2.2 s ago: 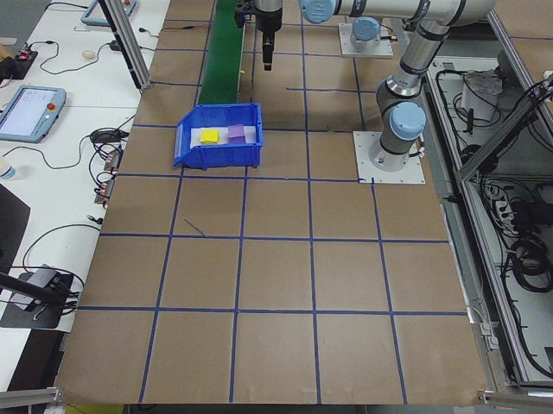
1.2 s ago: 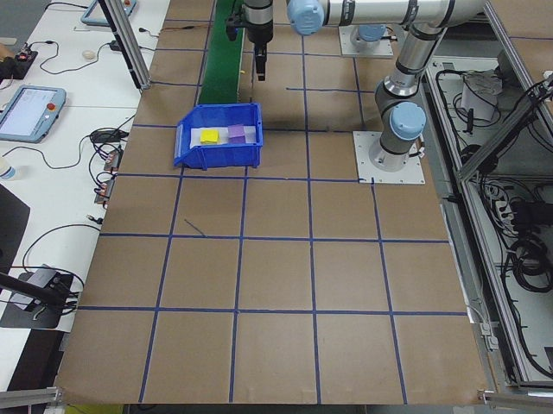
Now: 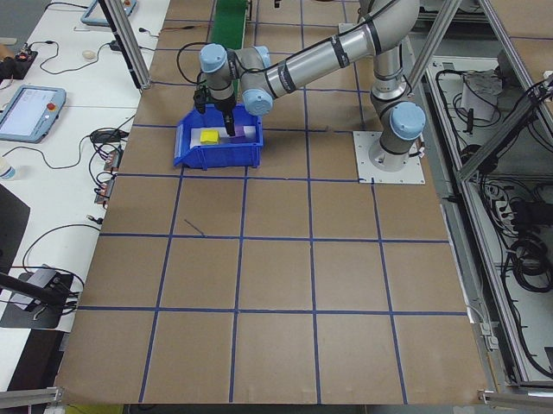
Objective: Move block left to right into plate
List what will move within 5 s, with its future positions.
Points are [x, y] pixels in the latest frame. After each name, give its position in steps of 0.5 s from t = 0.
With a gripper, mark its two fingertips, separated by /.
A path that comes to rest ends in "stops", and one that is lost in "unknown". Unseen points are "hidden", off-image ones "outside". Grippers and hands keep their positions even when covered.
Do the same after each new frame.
purple block: [237, 135] [237, 135] [234, 121] [229, 99] [225, 92] [222, 90] [219, 88] [219, 84] [219, 81] hidden hidden
right gripper: [232, 136]/[232, 129] [234, 141]/[234, 132] [232, 128]/[232, 119] [227, 104]/[228, 96] [223, 96]/[224, 88] [219, 94]/[220, 87] [215, 94]/[216, 87] [211, 100]/[212, 92] [209, 109]/[209, 101] [210, 125]/[210, 116] [211, 141]/[211, 132]

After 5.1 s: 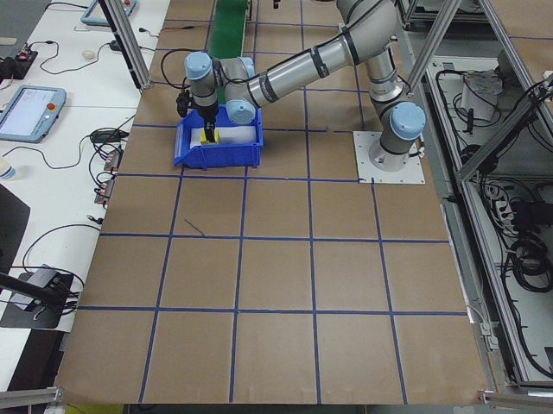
yellow block: [209, 138] [209, 132] [210, 125] [212, 112] [216, 93] [217, 94] [217, 90] [218, 85] [219, 79] [220, 74] [221, 69]
right gripper: [211, 143]/[211, 135] [210, 137]/[210, 128] [209, 130]/[210, 122] [210, 117]/[211, 109] [213, 97]/[214, 89] [214, 98]/[215, 91] [221, 86]/[222, 79] [232, 76]/[233, 69] [245, 73]/[246, 67] [259, 70]/[259, 64] [267, 68]/[267, 63]
left gripper: [276, 9]/[276, 5] [275, 9]/[275, 5] [275, 9]/[275, 5] [269, 8]/[269, 4] [257, 5]/[257, 2] [240, 11]/[240, 7] [231, 18]/[231, 13] [228, 23]/[228, 18] [228, 26]/[228, 20] stops

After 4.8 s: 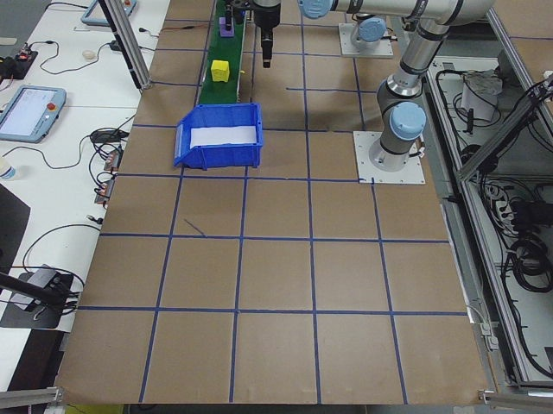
yellow block: [220, 71] [221, 65] [221, 60] [222, 54] [223, 50] [224, 45] [224, 42] [225, 38] [225, 33] [226, 28] hidden
left gripper: [228, 30]/[228, 24] outside outside outside outside outside outside [235, 10]/[235, 5] [231, 17]/[231, 11] [228, 23]/[228, 17] [229, 23]/[229, 17]

